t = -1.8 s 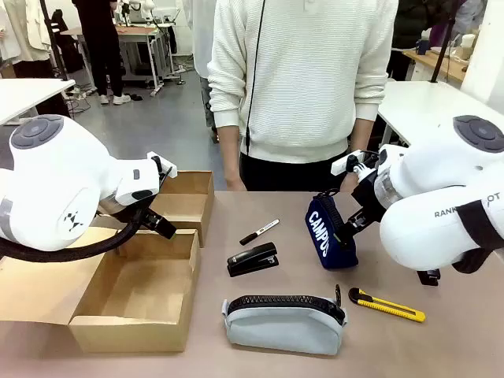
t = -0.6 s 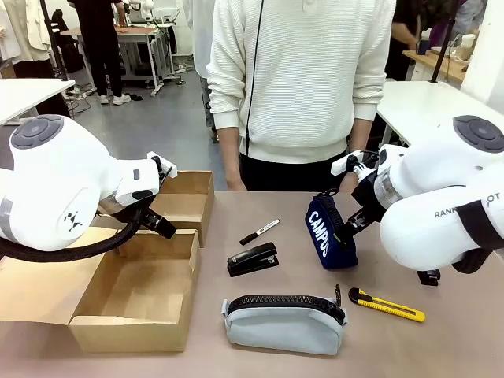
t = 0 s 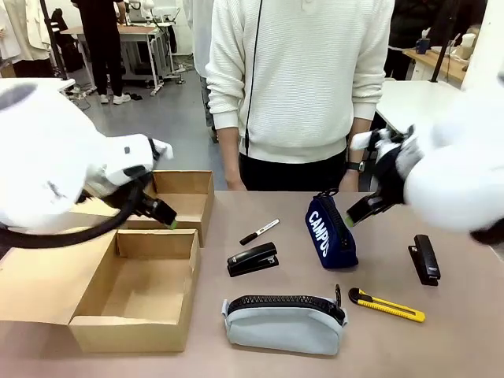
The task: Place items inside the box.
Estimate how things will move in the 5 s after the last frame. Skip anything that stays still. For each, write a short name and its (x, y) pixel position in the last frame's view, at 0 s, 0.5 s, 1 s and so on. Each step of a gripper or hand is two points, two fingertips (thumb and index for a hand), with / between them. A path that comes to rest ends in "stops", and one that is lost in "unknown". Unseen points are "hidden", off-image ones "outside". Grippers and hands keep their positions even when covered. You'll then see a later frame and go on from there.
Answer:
black stapler: (425, 260) (425, 260) (425, 260) (425, 260) (425, 260) (394, 236) (356, 207) (317, 178) (265, 160) (200, 175) (165, 199)
hand on the left: (246, 198)/(239, 209) (245, 198)/(239, 209) (245, 198)/(239, 209) (245, 198)/(239, 209) (245, 198)/(239, 209) (257, 182)/(250, 201) (272, 161)/(265, 191) (288, 140)/(279, 180) (271, 139)/(260, 172) (209, 172)/(197, 182) (183, 193)/(177, 200)
hand on the right: (339, 198)/(344, 210) (338, 198)/(344, 210) (338, 198)/(343, 210) (338, 198)/(343, 210) (327, 184)/(331, 190) (318, 170)/(320, 180) (310, 157)/(311, 173) (302, 145)/(302, 166) (296, 137)/(294, 160) (308, 160)/(308, 178) (327, 194)/(332, 207)
robot's left gripper: (173, 222)/(145, 207) (100, 178)/(76, 191) outside outside outside stops
robot's right gripper: (375, 211)/(345, 224) (479, 190)/(466, 165) outside outside outside (465, 212)/(469, 188) outside outside outside outside outside

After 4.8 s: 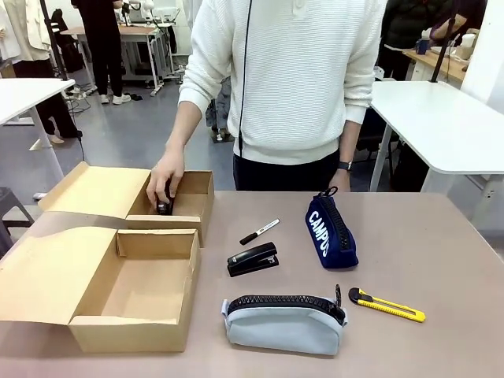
black and white marker: (260, 232) (260, 232) (260, 232) (260, 232) (260, 232) (260, 232) (260, 232) (253, 222) (237, 199) (221, 176) (181, 191)
hand on the left: (172, 195)/(166, 203) (199, 188)/(192, 196) (225, 181)/(218, 189) (244, 181)/(236, 189) (252, 190)/(242, 199) (259, 198)/(248, 208) (267, 207)/(253, 218) (264, 207)/(250, 217) (245, 194)/(233, 200) (225, 180)/(216, 183) (187, 186)/(184, 195)
hand on the right: (329, 195)/(335, 207) (323, 194)/(329, 206) (317, 193)/(323, 205) (313, 193)/(319, 205) outside outside outside outside outside (335, 198)/(340, 210) (335, 194)/(339, 206)
robot's right gripper: outside (473, 243)/outside (482, 253)/outside (331, 268)/(357, 300) (307, 258)/(324, 292) (307, 258)/(324, 292) (294, 244)/(302, 278) (321, 229)/(324, 252) (437, 186)/(427, 179) (400, 183)/(379, 174) (334, 240)/(321, 265)

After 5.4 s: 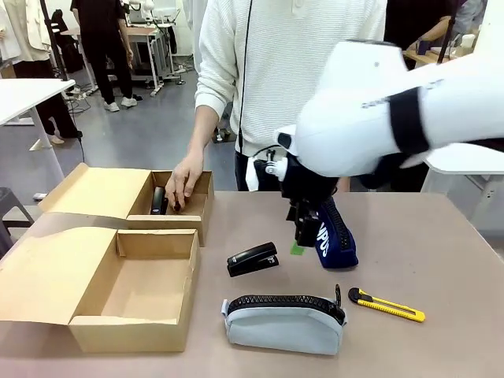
black and white marker: (179, 202) (187, 206) (189, 206) (189, 206) (189, 206) (189, 206) (189, 206) (189, 206) (189, 206) hidden hidden
black stapler: (253, 259) (253, 259) (253, 260) (254, 261) (254, 262) (257, 268) (257, 250) (269, 254) (279, 275) (217, 279) (155, 283)
hand on the left: (187, 195)/(182, 207) (197, 182)/(183, 196) (225, 180)/(216, 192) (220, 186)/(214, 198) (207, 192)/(201, 205) (206, 195)/(200, 208) (208, 194)/(202, 206) (214, 188)/(208, 202) (232, 188)/(224, 201) outside outside
hand on the right: (335, 196)/(339, 208) (327, 194)/(332, 207) (319, 194)/(325, 206) (315, 195)/(321, 206) (312, 195)/(317, 206) (313, 195)/(318, 206) (313, 195)/(318, 206) (314, 194)/(320, 206) (320, 193)/(326, 205) (322, 202)/(330, 212) (323, 210)/(334, 219)
robot's right gripper: (292, 223)/(294, 253) (259, 226)/(266, 251) (256, 253)/(265, 276) (254, 257)/(264, 279) (257, 272)/(258, 274) (257, 268)/(260, 277) (257, 254)/(257, 263) (268, 250)/(263, 261) (279, 277)/(274, 290) (147, 289)/(124, 293) (125, 287)/(103, 289)

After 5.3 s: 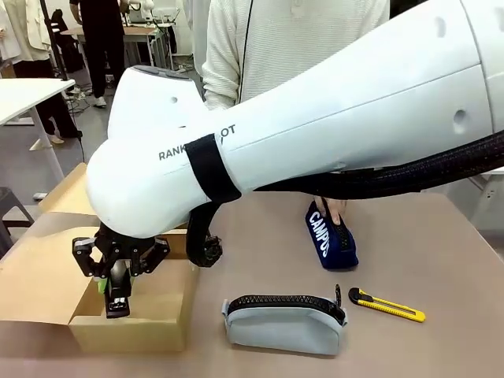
black stapler: (118, 286) (116, 278) (124, 285) (128, 289) (131, 292) stops
navy CAMPUS pencil case: (332, 232) (323, 204) hidden hidden (193, 173) hidden hidden hidden hidden (194, 200) (194, 200)
hand on the left: outside outside (274, 134)/(267, 154) (233, 139)/(222, 154) (186, 165)/(173, 173) (196, 179)/(184, 190) outside outside outside (237, 191)/(230, 202) (217, 192)/(211, 205)
hand on the right: (324, 216)/(337, 224) (304, 170)/(309, 183) (278, 131)/(275, 150) (272, 114)/(274, 135) outside outside (325, 197)/(331, 209) (321, 196)/(326, 208) (315, 195)/(321, 208) (309, 195)/(315, 207) (310, 195)/(316, 207)
robot's right gripper: (124, 288)/(101, 289) (122, 275)/(101, 274) (134, 283)/(116, 281) (145, 282)/(106, 278) (145, 281)/(104, 276) (146, 281)/(101, 274) (142, 269)/(89, 261) (185, 240)/(137, 217) (194, 208)/(151, 177) (351, 152)/(348, 95) (483, 162)/outside

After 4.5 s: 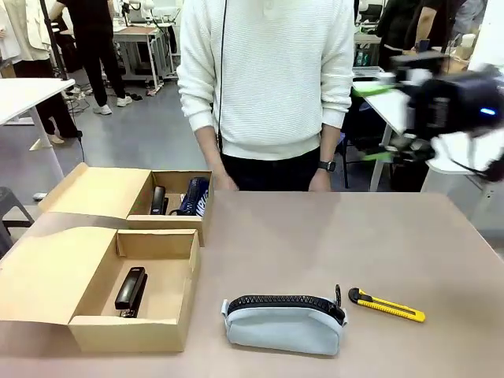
yellow utility knife: (387, 306) (387, 306) (387, 306) (387, 306) (387, 306) (387, 306) (386, 305) (381, 288) (339, 242) (274, 183) (188, 182)
hand on the left: (237, 191)/(230, 202) (217, 192)/(211, 205) (211, 194)/(205, 207) (217, 192)/(210, 206) (229, 190)/(221, 206) (237, 191)/(230, 204) (237, 190)/(230, 203) (239, 190)/(232, 204) (246, 185)/(239, 196) (256, 174)/(246, 183) (188, 183)/(177, 183)
hand on the right: (309, 195)/(315, 207) (310, 195)/(316, 207) (313, 196)/(318, 209) (312, 196)/(318, 209) (318, 195)/(322, 209) (336, 236)/(353, 258) (348, 290)/(382, 313) (359, 274)/(378, 298) (331, 226)/(336, 248) (272, 171)/(273, 186) (302, 180)/(306, 186)
robot's right gripper: (351, 152)/(348, 95) (483, 162)/outside (475, 170)/(497, 118) (481, 167)/outside (481, 168)/outside (441, 153)/(449, 102) outside outside outside outside (410, 218)/(404, 192)

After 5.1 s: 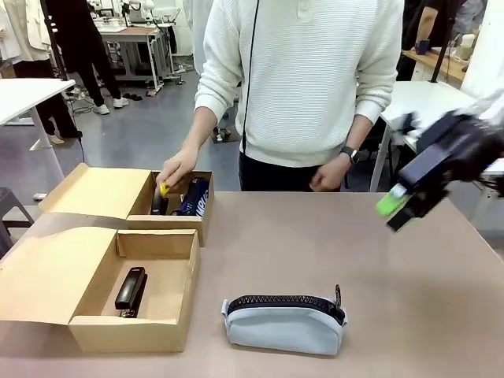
yellow utility knife: (170, 184) (174, 202) (174, 205) stops
light blue-grey pencil case: (285, 324) (285, 324) (285, 324) (285, 324) (285, 324) (286, 326) (286, 326) (288, 321) (302, 302) (330, 271) (313, 245)
cardboard box with lid: (142, 202) (142, 202) (142, 202) (142, 202) (142, 202) (142, 202) (142, 202) (142, 202) (143, 199) (147, 192) (159, 194)
hand on the left: (170, 185)/(159, 184) (175, 193)/(164, 207) (210, 191)/(200, 203) (234, 190)/(226, 200) (217, 194)/(209, 206) (206, 196)/(199, 208) (212, 193)/(204, 206) (209, 181)/(197, 192) (178, 160)/(166, 169) (144, 138)/(144, 153) (165, 136)/(158, 150)
hand on the right: (313, 185)/(317, 189) (332, 196)/(338, 208) outside outside outside outside outside outside (180, 162)/(171, 179) (138, 164)/(123, 194) (151, 171)/(142, 201)
robot's right gripper: (390, 226)/(380, 208) (372, 252)/(353, 260) (329, 264)/(323, 295) (298, 290)/(297, 326) (291, 305)/(293, 341) (292, 322)/(293, 339) (296, 330)/(296, 334) (296, 327)/(296, 330) (311, 303)/(309, 304) (336, 267)/(333, 266) (302, 250)/(299, 248)

